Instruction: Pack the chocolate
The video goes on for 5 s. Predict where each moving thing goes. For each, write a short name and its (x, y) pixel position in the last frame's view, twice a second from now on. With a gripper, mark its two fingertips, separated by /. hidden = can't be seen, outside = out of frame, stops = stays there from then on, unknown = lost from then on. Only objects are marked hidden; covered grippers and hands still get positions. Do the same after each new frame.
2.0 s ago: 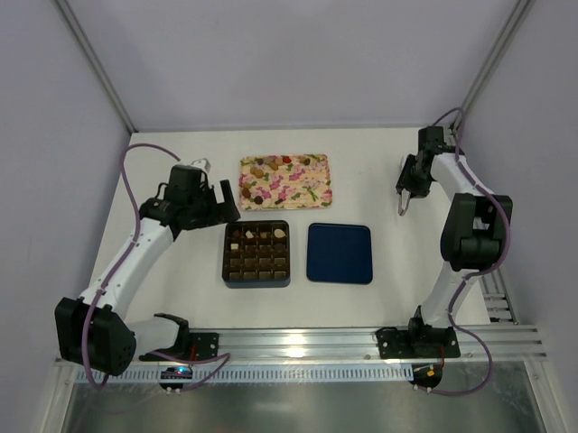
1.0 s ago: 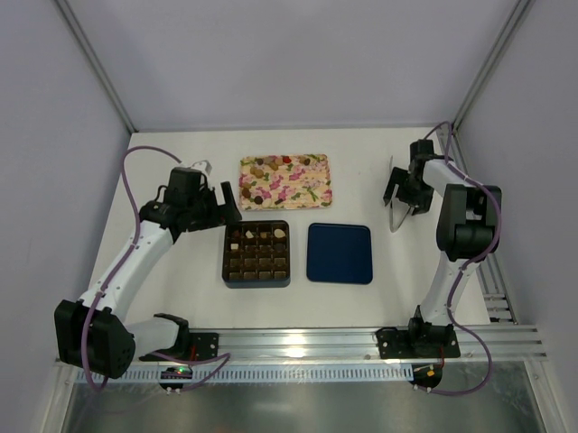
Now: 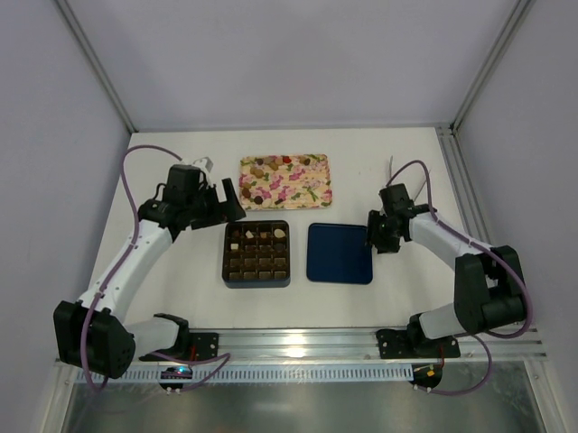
dark blue square lid: (340, 253) (338, 253) (336, 247) (340, 239) (341, 234) (337, 230) (339, 229) (320, 226) stops
robot's left gripper: (216, 221)/(245, 214) (236, 216)/(264, 212) (275, 223)/(302, 221) (291, 224)/(316, 222) (300, 228)/(323, 225) (323, 226)/(330, 223) (329, 221)/(330, 220) (310, 221)/(312, 220) stops
robot's right gripper: (365, 248)/(378, 251) (365, 246)/(370, 247) (369, 247)/(369, 247) (375, 234)/(375, 234) (376, 231)/(376, 231) (372, 228)/(372, 228) (361, 225)/(380, 228) (319, 258)/(338, 243) (316, 260)/(328, 245) (316, 249)/(322, 239) (318, 244)/(319, 243)

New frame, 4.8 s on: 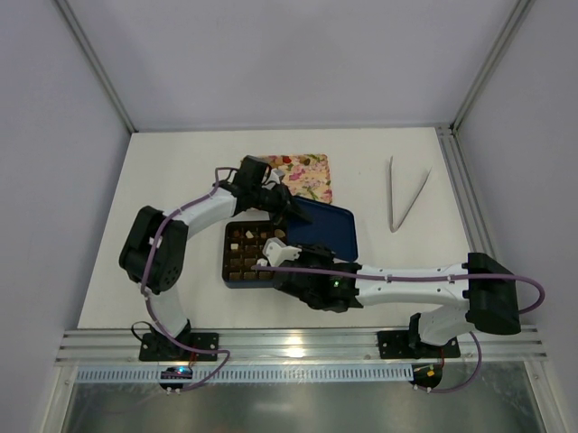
dark blue square lid: (322, 228) (325, 223) (328, 219) (326, 214) (290, 211) (260, 223) (250, 234) (252, 242) (254, 246) (258, 247) (262, 248)
robot's left gripper: (310, 223)/(312, 221) (304, 229)/(318, 211) (293, 209)/(308, 189) (252, 178)/(268, 159) (202, 188)/(229, 174) (198, 224)/(226, 212) (201, 236)/(228, 224) (206, 240)/(232, 228) (209, 243)/(235, 231) (218, 249)/(243, 236) (224, 250)/(247, 237)
robot's right gripper: (317, 246)/(319, 242) (319, 242)/(320, 241) (325, 238)/(326, 236) (325, 227)/(327, 225) (291, 207)/(292, 207) (268, 210)/(269, 211) (265, 226)/(265, 226) (266, 234)/(267, 235) (269, 238)/(269, 239) (274, 236)/(274, 237) (280, 239)/(280, 240)

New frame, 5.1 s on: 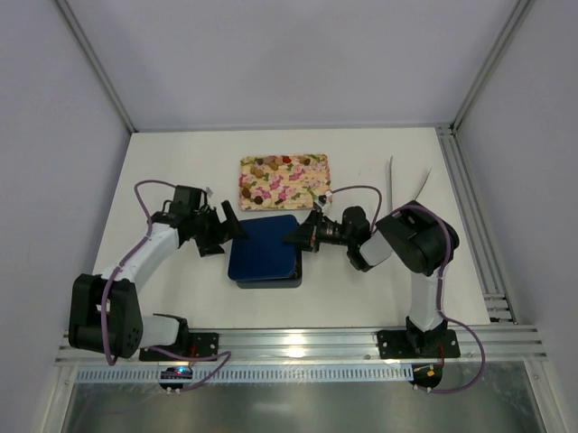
robot's left gripper: (225, 250)/(248, 237) (231, 251)/(254, 238) (235, 253)/(258, 240) (238, 257)/(262, 245) (239, 256)/(264, 246) (240, 255)/(267, 248) (239, 252)/(267, 249) (237, 251)/(267, 250) (235, 251)/(266, 253) (234, 251)/(266, 254) (231, 244)/(261, 241)
robot's right gripper: (281, 239)/(281, 240) (289, 241)/(289, 244) (297, 241)/(298, 244) (303, 242)/(304, 245) (307, 245)/(310, 249) (306, 246)/(314, 251) (298, 255)/(308, 259) stops

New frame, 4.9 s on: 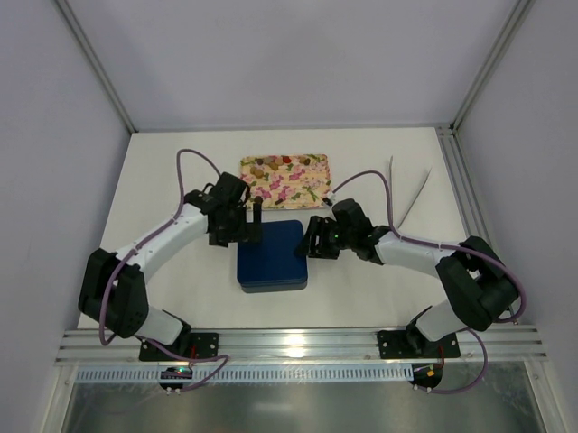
dark blue square lid: (272, 253) (273, 253) (274, 253) (275, 254) (276, 254) (277, 254) (279, 254) (285, 251) (285, 249) (281, 249) (276, 251)
chocolate box with compartments: (272, 258) (273, 258) (274, 258) (275, 259) (276, 260) (277, 259) (279, 259) (285, 255) (285, 254) (282, 254) (277, 255)
robot's left gripper: (230, 245)/(261, 243) (237, 243)/(265, 237) (241, 247)/(268, 240) (241, 249)/(267, 242) (240, 253)/(267, 249) (230, 264)/(256, 258) (245, 266)/(261, 258) (253, 266)/(268, 256) (255, 265)/(270, 255) (249, 261)/(267, 252) (238, 247)/(261, 236)

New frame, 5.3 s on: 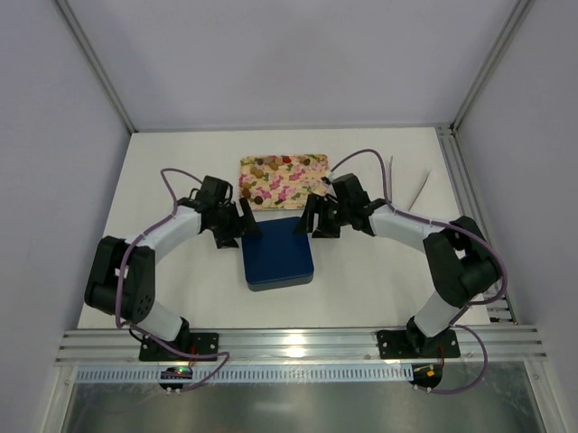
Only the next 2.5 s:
robot's left gripper: (239, 245)/(260, 234) (242, 235)/(261, 227) (240, 234)/(257, 227) (240, 232)/(256, 228) (221, 223)/(249, 221) (212, 203)/(242, 200)
robot's right gripper: (295, 232)/(312, 236) (291, 227)/(307, 231) (291, 222)/(303, 227) (298, 231)/(308, 235) (304, 205)/(326, 208) (332, 186)/(361, 189)

